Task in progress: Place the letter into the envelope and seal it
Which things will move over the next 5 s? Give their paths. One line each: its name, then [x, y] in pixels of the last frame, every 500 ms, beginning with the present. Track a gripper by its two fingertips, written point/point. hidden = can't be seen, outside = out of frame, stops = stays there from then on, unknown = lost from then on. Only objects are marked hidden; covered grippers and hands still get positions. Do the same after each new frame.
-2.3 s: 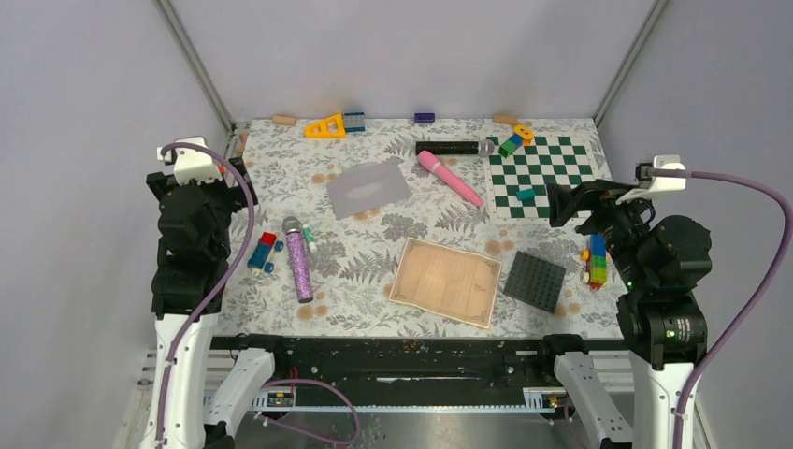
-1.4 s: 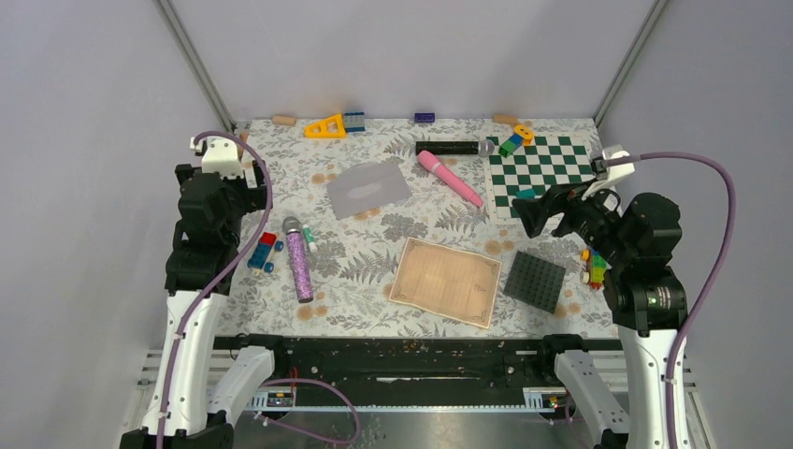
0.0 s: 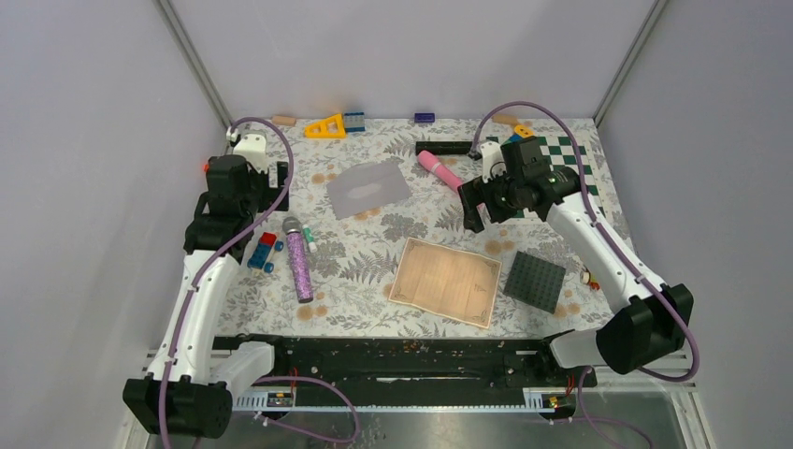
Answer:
robot's left gripper: [237, 185]/[280, 188] [265, 184]/[306, 195] [283, 194]/[320, 210] [291, 197]/[327, 214] [346, 222]/[372, 243] [379, 245]/[402, 259] [386, 245]/[413, 254] [383, 237]/[413, 247] stops
robot's right gripper: [466, 225]/[494, 210] [477, 245]/[501, 225] [479, 252]/[502, 233] [473, 259]/[492, 247] [468, 253]/[485, 243] [464, 250]/[481, 243] [460, 251]/[477, 247] [458, 251]/[479, 249] [459, 259]/[480, 258] [458, 264]/[475, 265] [459, 265]/[475, 267]

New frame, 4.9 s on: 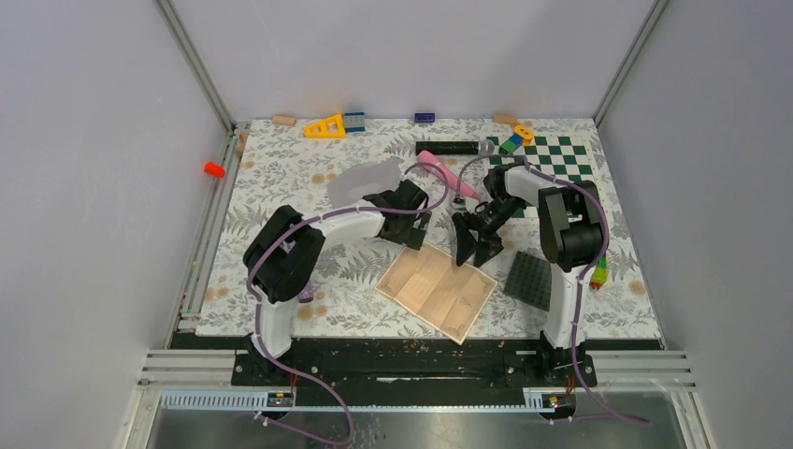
tan paper letter: [436, 291] [435, 290] [433, 289] [431, 288] [428, 287] [422, 285] [415, 284] [411, 283] [417, 268] [435, 241] [454, 213]
robot's left gripper: [383, 234]/[413, 244] [383, 233]/[413, 243] [383, 233]/[413, 243] [382, 229]/[413, 238] [381, 228]/[411, 237] [378, 226]/[409, 234] [378, 226]/[409, 234] [378, 226]/[409, 234] [368, 224]/[400, 233] [358, 184]/[392, 196] [386, 174]/[409, 199]
robot's right gripper: [459, 265]/[475, 267] [461, 268]/[474, 271] [462, 266]/[474, 270] [463, 268]/[480, 271] [457, 266]/[475, 270] [450, 265]/[464, 272] [445, 266]/[456, 278] [446, 272]/[447, 273] [449, 265]/[449, 265] [464, 236]/[464, 236] [474, 212]/[474, 212]

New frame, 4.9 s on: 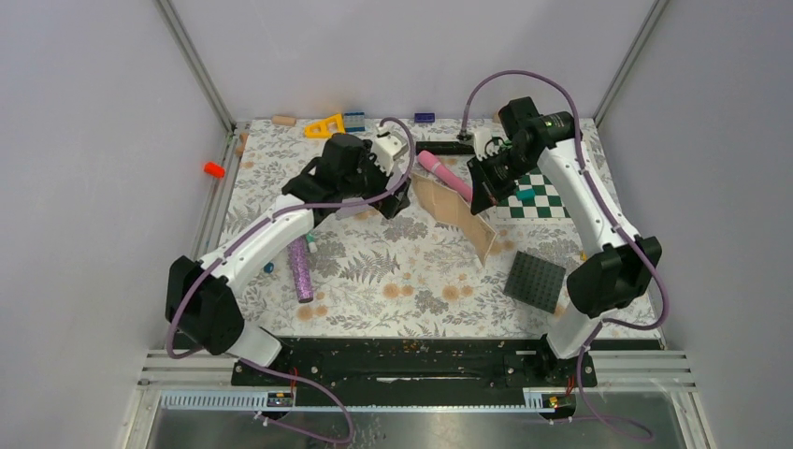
tan paper letter: [454, 213] [458, 212] [457, 212] [453, 216] [440, 226] [428, 236] [427, 254] [426, 258] [427, 249] [444, 242] [436, 243]
robot's left gripper: [384, 177]/[409, 201] [393, 178]/[409, 205] [400, 191]/[409, 211] [406, 206]/[406, 207] [402, 219]/[402, 219] [392, 242]/[392, 243] [386, 252]/[386, 252] [385, 248]/[385, 249] [386, 246]/[386, 247] [386, 228]/[390, 266] [378, 186]/[389, 231]
robot's right gripper: [473, 212]/[473, 212] [481, 209]/[481, 209] [478, 206]/[478, 206] [475, 209]/[475, 209] [468, 224]/[486, 206] [460, 235]/[474, 204] [446, 256]/[450, 221] [444, 260]/[450, 236] [449, 249]/[450, 248] [449, 237]/[449, 237] [447, 221]/[447, 221]

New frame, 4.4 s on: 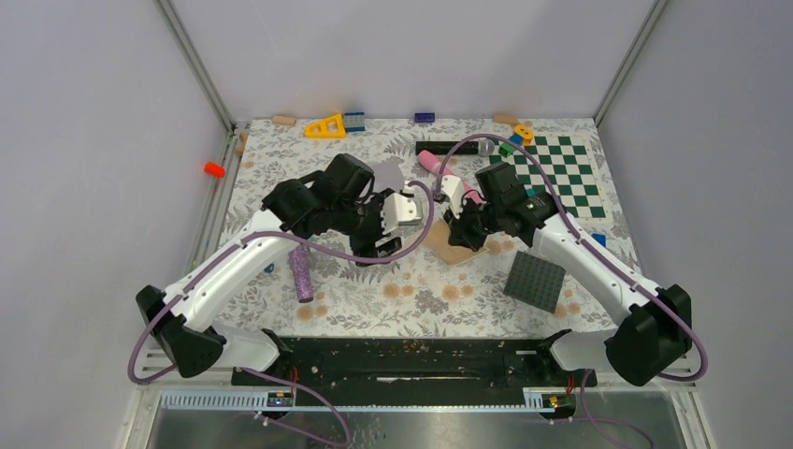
tan paper letter: [446, 242] [438, 243] [431, 244] [429, 246] [428, 247] [425, 248] [419, 239] [415, 253] [418, 256] stops
robot's left gripper: [387, 232]/[391, 261] [374, 188]/[385, 234] [394, 196]/[401, 238] [408, 216]/[410, 247] [416, 233]/[416, 234] [415, 234]/[415, 234] [407, 230]/[407, 230] [407, 245]/[407, 245] [407, 248]/[408, 251] [409, 222]/[412, 249] [420, 245]/[420, 247]
robot's right gripper: [449, 242]/[449, 242] [447, 220]/[447, 220] [441, 234]/[441, 234] [438, 237]/[438, 237] [439, 240]/[439, 240] [446, 249]/[450, 218] [469, 255]/[475, 214] [443, 256]/[450, 222] [442, 244]/[442, 244] [444, 252]/[444, 252] [446, 253]/[446, 253]

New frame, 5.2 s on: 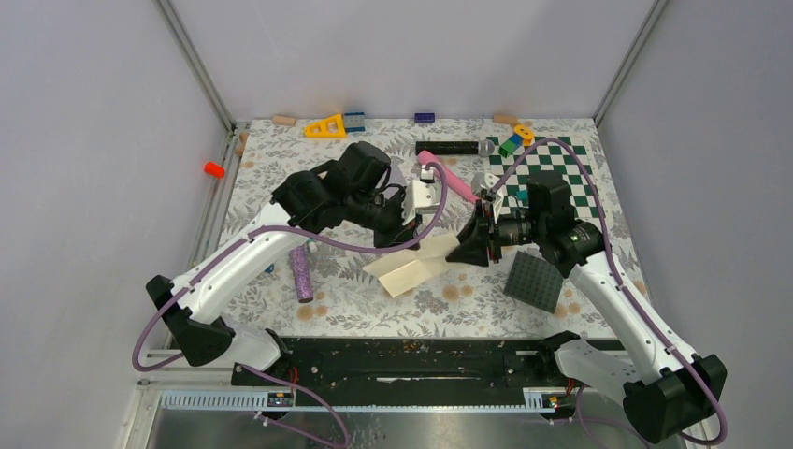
tan paper letter: [416, 263] [419, 274] [424, 277] [429, 270] [434, 267] [436, 265] [435, 264] [435, 261] [432, 257] [426, 257] [422, 265]
robot's left gripper: [420, 247]/[420, 247] [424, 258]/[424, 259] [425, 256]/[425, 261] [418, 259]/[418, 263] [405, 257]/[405, 264] [393, 257]/[394, 267] [383, 251]/[385, 266] [398, 241]/[401, 259] [414, 253]/[414, 254] [417, 243]/[417, 244] [409, 242]/[409, 243]
robot's right gripper: [446, 258]/[446, 248] [444, 256]/[445, 234] [447, 250]/[447, 250] [449, 249]/[449, 249] [451, 249]/[451, 249] [453, 247]/[453, 247] [454, 244]/[454, 244] [454, 244]/[454, 244] [454, 243]/[454, 243] [456, 270]/[456, 234] [454, 258]/[455, 223]

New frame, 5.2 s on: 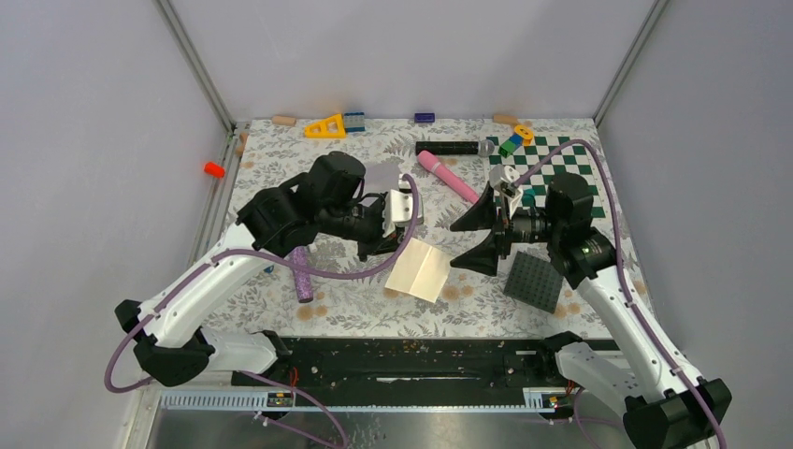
tan paper letter: [418, 269] [422, 278] [419, 275] [421, 269] [420, 267] [421, 265] [421, 262] [423, 259] stops
robot's left gripper: [409, 248]/[409, 249] [414, 256]/[414, 257] [416, 257]/[416, 258] [416, 256]/[416, 258] [382, 202]/[393, 245] [418, 205]/[428, 245] [425, 205]/[435, 246] [429, 211]/[438, 241] [427, 212]/[435, 239] [425, 219]/[431, 245] [423, 224]/[427, 240]
robot's right gripper: [451, 260]/[450, 228] [444, 267]/[439, 239] [437, 274]/[434, 253] [436, 266]/[436, 266] [438, 265]/[438, 265] [439, 264]/[439, 264] [438, 260]/[438, 260] [438, 257]/[438, 257] stops

